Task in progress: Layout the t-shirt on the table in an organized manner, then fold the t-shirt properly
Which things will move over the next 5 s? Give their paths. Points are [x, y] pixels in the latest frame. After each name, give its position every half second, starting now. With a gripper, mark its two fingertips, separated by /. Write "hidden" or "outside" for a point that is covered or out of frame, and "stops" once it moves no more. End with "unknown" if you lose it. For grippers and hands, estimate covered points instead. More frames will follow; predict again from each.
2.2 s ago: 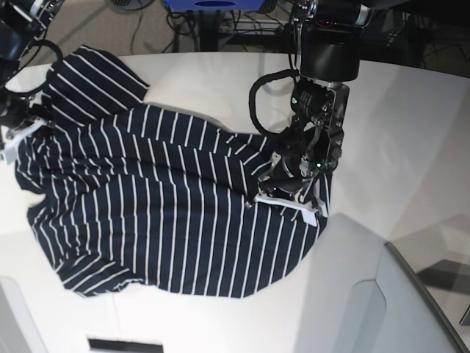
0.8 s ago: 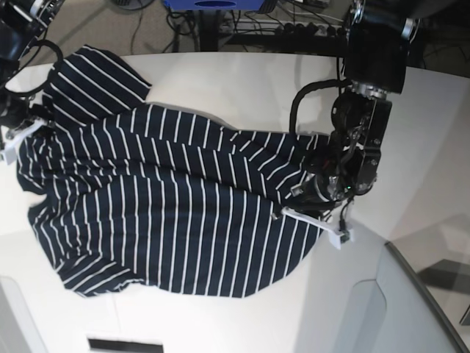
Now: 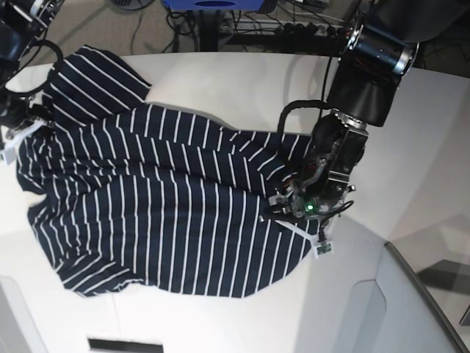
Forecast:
navy striped t-shirt: [160, 190] [160, 190] [160, 190] [160, 190] [160, 189] [160, 189] [160, 189] [161, 190] [158, 200] [166, 229] [156, 240]
robot's left gripper: [315, 208]/[290, 216] [312, 200]/[287, 203] [311, 200]/[285, 201] [302, 203]/[301, 203] [301, 203]/[286, 203] [309, 205]/[287, 206] [314, 200]/[303, 200] [308, 210]/[307, 210] [323, 244]/[322, 244] [363, 267]/[361, 267] [418, 322]/[417, 323]
robot's right gripper: [53, 135]/[52, 135] [53, 135]/[52, 135] [53, 135]/[53, 135] [53, 135]/[53, 135] [53, 135]/[53, 135] [53, 135]/[53, 135] [53, 135]/[53, 135] [54, 135]/[53, 135] [30, 154]/[29, 154] outside outside

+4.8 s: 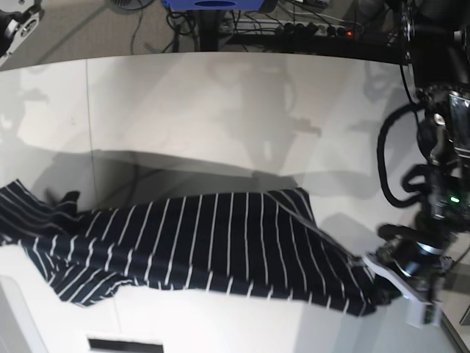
navy striped t-shirt: [187, 249] [110, 228] [83, 225] [81, 223] [79, 221] [79, 221] [103, 215] [126, 209] [143, 208] stops
robot's left gripper: [379, 295]/[378, 295] outside [265, 261]/[264, 261] [138, 209]/[123, 199] [152, 174]/[141, 162] [165, 182]/[152, 171] [212, 195]/[199, 186] [288, 191]/[274, 184] [325, 206]/[309, 205] [352, 176]/[322, 189] [326, 155]/[303, 170]
robot's right gripper: outside outside outside outside outside outside outside [12, 160]/[11, 160] [18, 162]/[17, 162] stops

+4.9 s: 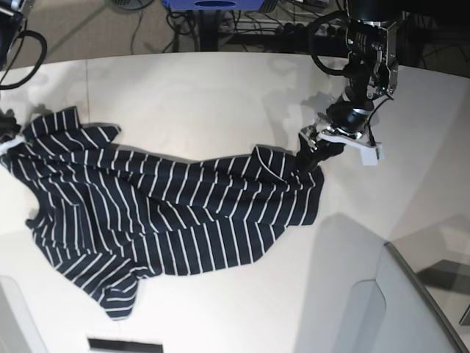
navy striped t-shirt: [144, 208] [144, 208] [144, 208] [144, 208] [157, 216] [186, 237] [214, 268] [218, 291] [184, 302] [184, 297] [187, 302]
robot's left gripper: [327, 154]/[303, 169] [325, 169]/[303, 186] [321, 177]/[305, 190] [312, 179]/[311, 180] [324, 233]/[323, 233] [368, 293]/[367, 293] [433, 329]/[432, 329] outside outside outside outside
robot's right gripper: [18, 160]/[18, 159] [18, 159]/[18, 159] [18, 159]/[18, 159] [18, 159]/[18, 159] [14, 173]/[13, 173] outside outside outside outside outside outside

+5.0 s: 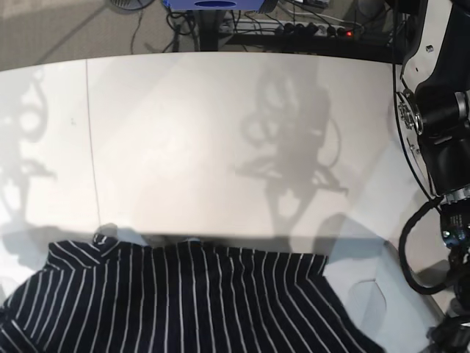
navy striped t-shirt: [187, 302] [183, 300] [178, 298] [178, 298] [177, 319] [172, 294] [168, 237] [170, 229] stops
robot's left gripper: outside outside outside [392, 343]/[391, 344] outside [375, 278]/[373, 279] [357, 210]/[356, 210] [351, 191]/[350, 191] [363, 171]/[338, 171] [399, 191]/[370, 198] [328, 184]/[328, 184]
robot's right gripper: outside outside outside outside outside [24, 253]/[23, 253] [48, 189]/[47, 189] [48, 165]/[47, 165] [44, 183]/[13, 183] [55, 153]/[35, 154] [66, 133]/[66, 133]

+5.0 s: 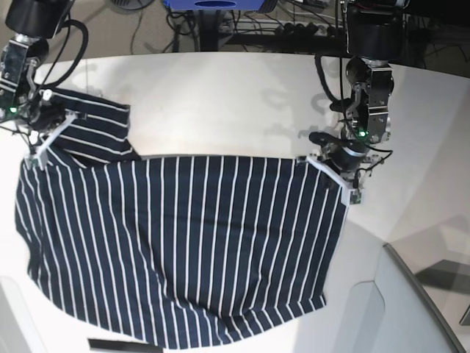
navy striped t-shirt: [169, 229] [169, 212] [168, 201] [168, 201] [168, 201] [168, 201] [168, 201] [168, 201] [168, 201] [174, 194] [183, 190]
robot's left gripper: [328, 184]/[328, 184] [334, 151]/[334, 151] [351, 144]/[351, 144] [392, 159]/[392, 159] [389, 126]/[379, 129] [389, 129]/[378, 132] [388, 117]/[359, 127] [366, 114]/[340, 125] [341, 133]/[329, 139] [349, 120]/[348, 121] [369, 107]/[368, 107]
robot's right gripper: [66, 133]/[66, 133] [64, 111]/[64, 111] [59, 87]/[58, 87] [24, 127]/outside [33, 103]/[13, 91] [59, 103]/[38, 95] [53, 95]/[52, 95] [59, 97]/[58, 96] [59, 96]/[58, 96] [44, 94]/[43, 93] [32, 101]/[31, 101]

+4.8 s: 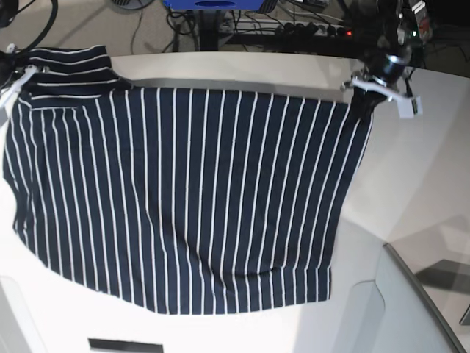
navy striped t-shirt: [181, 185] [185, 197] [189, 210] [189, 217] [190, 223] stops
robot's left gripper: [360, 113]/[360, 113] [365, 106]/[364, 106] [358, 163]/[357, 163] [358, 192]/[357, 192] [351, 216]/[350, 217] [343, 218]/[342, 218] [405, 220]/[374, 238] [394, 133]/[373, 154] [368, 130]/[344, 146] [365, 137]/[344, 151] [361, 159]/[343, 177]
robot's right gripper: [36, 94]/[35, 94] [31, 107]/[30, 107] [29, 169]/[28, 169] [55, 203]/[53, 203] [53, 233]/[51, 233] [70, 235]/[68, 235] [49, 226]/[25, 222] [50, 158]/[31, 142] [33, 177]/[22, 156] [33, 164]/[33, 163] [32, 162]/[32, 161]

